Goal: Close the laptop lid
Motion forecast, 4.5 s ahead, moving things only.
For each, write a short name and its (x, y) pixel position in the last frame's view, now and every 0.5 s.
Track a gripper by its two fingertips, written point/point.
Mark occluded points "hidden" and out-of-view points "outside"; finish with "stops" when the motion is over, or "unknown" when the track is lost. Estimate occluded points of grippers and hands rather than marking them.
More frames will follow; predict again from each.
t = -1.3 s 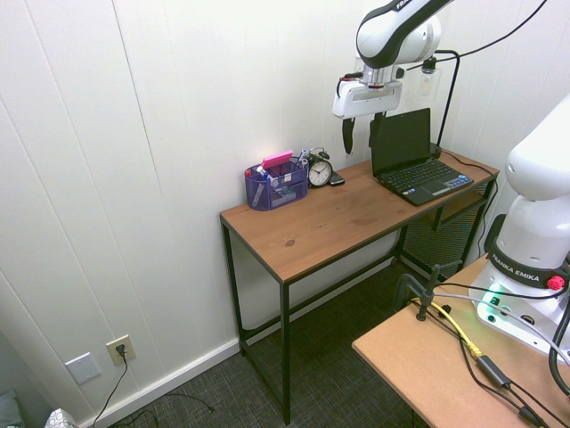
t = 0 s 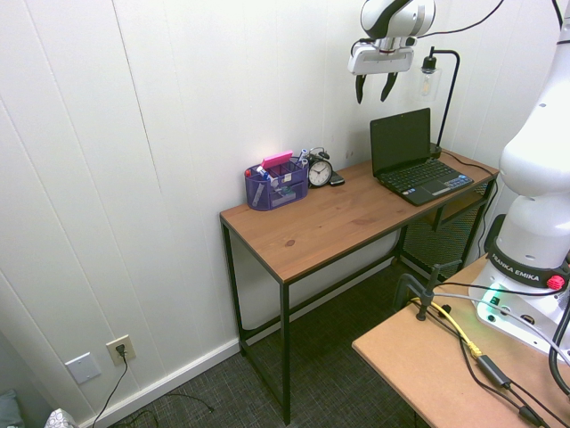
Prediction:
black laptop: (415, 159) (415, 159) (415, 159) (415, 159) (415, 159) (416, 159) (416, 159) (420, 164) (424, 175) (425, 179)
robot gripper: (360, 103)/(383, 100) (367, 103)/(389, 102) (375, 113)/(395, 112) (379, 120)/(394, 118) (385, 120)/(392, 119) (392, 124)/(397, 124) (399, 129)/(402, 128) (417, 137)/(420, 137) (431, 154)/(434, 154) (436, 171)/(439, 171)

